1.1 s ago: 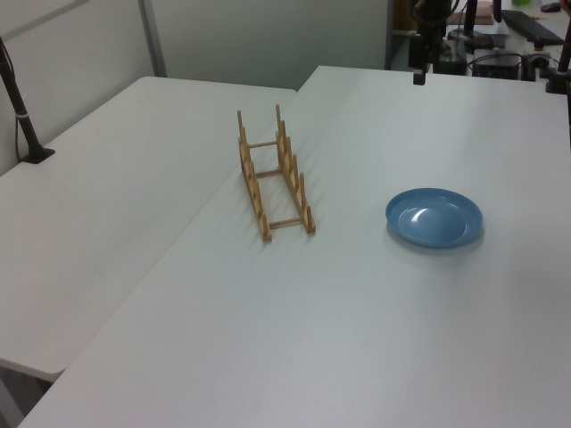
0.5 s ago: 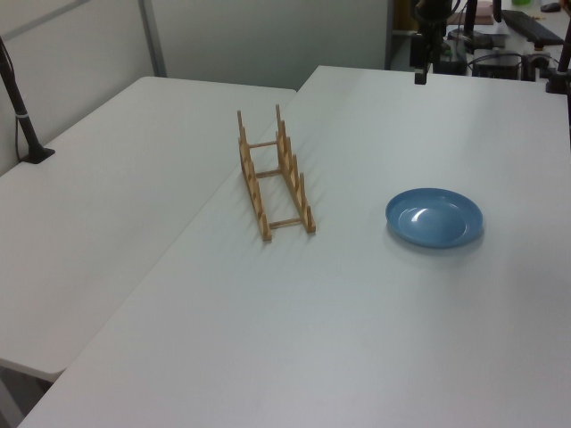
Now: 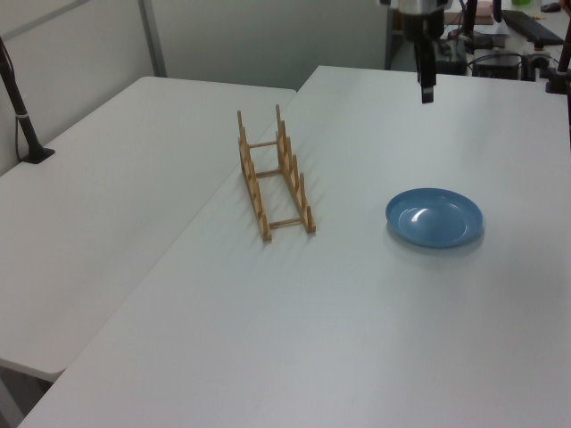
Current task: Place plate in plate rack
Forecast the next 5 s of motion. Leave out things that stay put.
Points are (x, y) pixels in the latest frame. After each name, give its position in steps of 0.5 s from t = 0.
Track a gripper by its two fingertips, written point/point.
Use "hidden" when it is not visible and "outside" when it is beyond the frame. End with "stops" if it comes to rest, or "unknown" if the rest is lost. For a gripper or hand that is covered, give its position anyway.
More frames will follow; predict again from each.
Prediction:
blue plate: (434, 218) (434, 218) (434, 218) (433, 217) (418, 207) (376, 162) (320, 112) (281, 86) (270, 116) (269, 130) (268, 143)
gripper: (424, 82)/(427, 101) (409, 134)/(425, 149) (404, 184)/(415, 193) (407, 197)/(411, 200) (399, 177)/(400, 178) (374, 128)/(374, 129) (341, 78)/(340, 79) (314, 55)/(313, 56) (302, 83)/(301, 85) (298, 94)/(297, 96) (299, 100)/(293, 110)

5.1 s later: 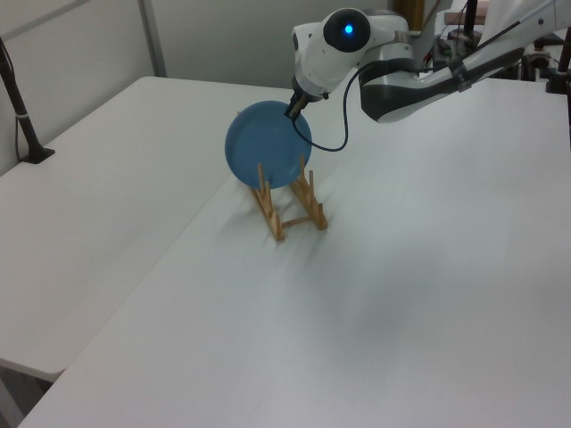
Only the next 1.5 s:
gripper: (300, 99)/(292, 112) (307, 85)/(286, 115) (330, 82)/(306, 106) (376, 80)/(359, 97)

